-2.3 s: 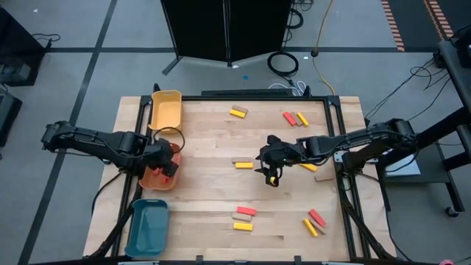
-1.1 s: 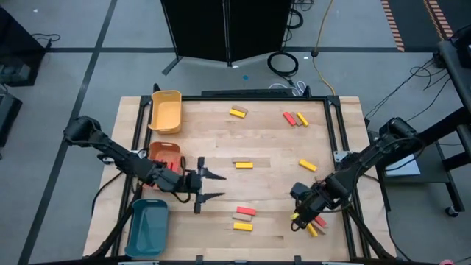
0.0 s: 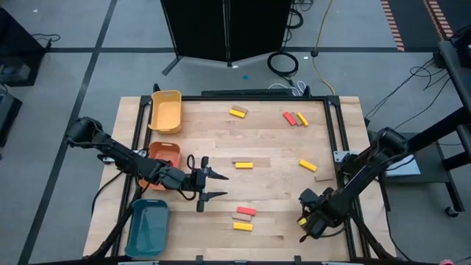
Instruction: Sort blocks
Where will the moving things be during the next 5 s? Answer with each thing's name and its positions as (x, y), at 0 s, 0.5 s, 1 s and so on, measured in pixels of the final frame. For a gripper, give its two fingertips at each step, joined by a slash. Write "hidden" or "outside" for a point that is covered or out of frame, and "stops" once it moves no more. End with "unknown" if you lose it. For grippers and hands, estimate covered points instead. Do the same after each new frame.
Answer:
red block: hidden hidden hidden hidden hidden hidden hidden (283, 205) (263, 203) (252, 200) (248, 195)
robot's left gripper: (228, 180)/(227, 193) (228, 180)/(227, 193) (228, 180)/(227, 193) (233, 184)/(231, 197) (233, 184)/(232, 197) (233, 184)/(232, 197) (233, 184)/(232, 197) (234, 189)/(230, 202) (241, 192)/(238, 205) (248, 195)/(244, 207) (249, 188)/(246, 201)
robot's right gripper: (309, 214)/(317, 206) (311, 217)/(318, 209) (311, 209)/(313, 207) (299, 207)/(301, 205) (301, 210)/(304, 205) (303, 211)/(308, 204) (303, 211)/(305, 207) (286, 207)/(288, 202) (257, 205)/(259, 199) (249, 203)/(251, 197) (245, 198)/(247, 192)

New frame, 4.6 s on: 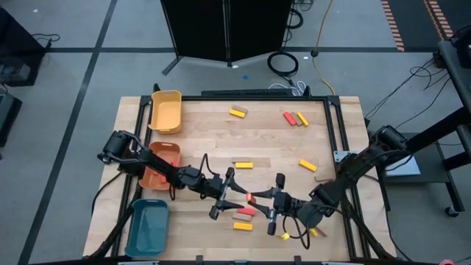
red block: (251, 199) (247, 194) (246, 191) (244, 188) (244, 186) (246, 180) (236, 171) (218, 163) (199, 154) (188, 152) (179, 152)
robot's left gripper: (248, 195)/(244, 208) (249, 188)/(246, 201) (250, 186)/(247, 199) (250, 189)/(248, 195) (250, 189)/(248, 195) (250, 181)/(250, 187) (248, 167)/(248, 173) (221, 145)/(223, 150) (202, 149)/(205, 153) (172, 160)/(176, 163) (176, 157)/(180, 160)
robot's right gripper: (248, 201)/(250, 195) (245, 197)/(247, 190) (241, 189)/(243, 183) (241, 188)/(243, 182) (241, 188)/(243, 182) (244, 190)/(247, 177) (254, 190)/(257, 174) (256, 172)/(260, 157) (252, 155)/(257, 142) (237, 152)/(240, 137) (240, 154)/(243, 140)

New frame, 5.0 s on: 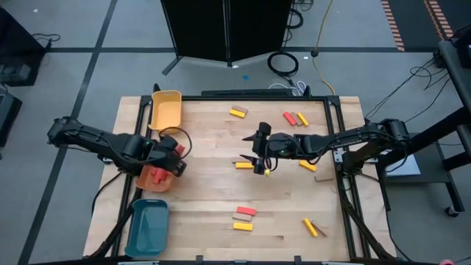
red block: (179, 152) (175, 154) (171, 157) (168, 160) stops
robot's left gripper: (176, 157)/(180, 160) (157, 159)/(162, 161) (156, 161)/(164, 166) (207, 129)/(213, 138) (230, 135)/(230, 146) (236, 142)/(236, 153) stops
robot's right gripper: (240, 154)/(243, 140) (246, 161)/(249, 148) (252, 179)/(254, 166) (255, 184)/(258, 170) (252, 172)/(254, 159) (277, 126)/(285, 118) (281, 115)/(289, 108) (283, 118)/(291, 110) (282, 121)/(288, 113) (283, 122)/(289, 116) (283, 119)/(286, 117)

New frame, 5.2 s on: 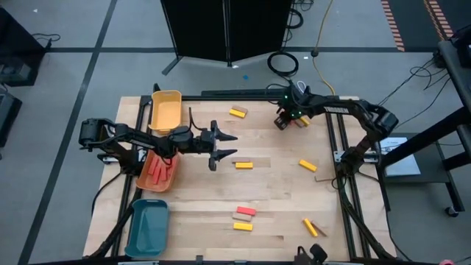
red block: (287, 118) (272, 126) (256, 134) (249, 139) (247, 140) (242, 139) (239, 139) (226, 140) (204, 141) (184, 147) (172, 159)
robot's left gripper: (237, 139)/(237, 150) (237, 138)/(237, 149) (237, 140)/(237, 150) (242, 141)/(242, 152) (245, 135)/(247, 149) (245, 132)/(247, 146) (245, 132)/(247, 147) (246, 138)/(246, 142) (232, 134)/(233, 138) (173, 156)/(176, 158) (164, 163)/(170, 165)
robot's right gripper: (281, 117)/(283, 115) (261, 119)/(263, 116) (250, 133)/(249, 129) (245, 140)/(244, 136) (244, 140)/(244, 135) (237, 138)/(237, 133) (236, 139)/(236, 134) (236, 139)/(236, 134) (250, 137)/(251, 127) (256, 155)/(256, 145) (257, 160)/(257, 150)

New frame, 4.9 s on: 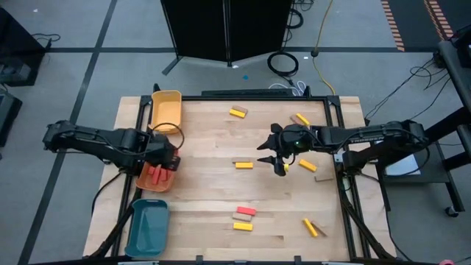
red block: (172, 158) (170, 164) (168, 168) stops
red block: (246, 211) (246, 211) (246, 211) (246, 211) (246, 211) (246, 211) (246, 210) (245, 202) (241, 193) (240, 190) (239, 190)
robot's left gripper: (165, 162)/(170, 163) (162, 156)/(169, 161) (215, 162)/(215, 172) (236, 188)/(235, 198) (239, 190)/(238, 200) (239, 190)/(238, 200) (238, 190)/(237, 200) (241, 194)/(239, 204) (242, 190)/(240, 200) (241, 183)/(239, 193) (239, 183)/(238, 193)
robot's right gripper: (257, 160)/(257, 150) (253, 159)/(254, 150) (257, 187)/(257, 178) (259, 215)/(258, 205) (252, 215)/(252, 205) (251, 217)/(252, 207) (253, 212)/(253, 207) (250, 204)/(250, 198) (246, 192)/(247, 187) stops

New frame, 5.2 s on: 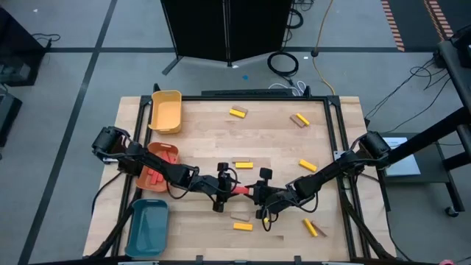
red block: (239, 190) (239, 189) (218, 180) (183, 165) (168, 159) (165, 159) (164, 158) hidden hidden hidden hidden
robot's left gripper: (239, 183)/(238, 193) (239, 186)/(238, 191) (227, 177)/(227, 181) (172, 159)/(174, 162) (160, 162)/(164, 166) (157, 157)/(164, 164) (216, 161)/(219, 172) (235, 161)/(235, 173) (236, 156)/(236, 167) stops
robot's right gripper: (244, 192)/(245, 187) (244, 193)/(245, 186) (246, 192)/(247, 181) (248, 189)/(249, 179) (247, 187)/(248, 176) (248, 188)/(249, 177) (254, 184)/(255, 174) (288, 161)/(291, 154) (301, 152)/(305, 146) (307, 167)/(310, 161) (308, 169)/(311, 163)

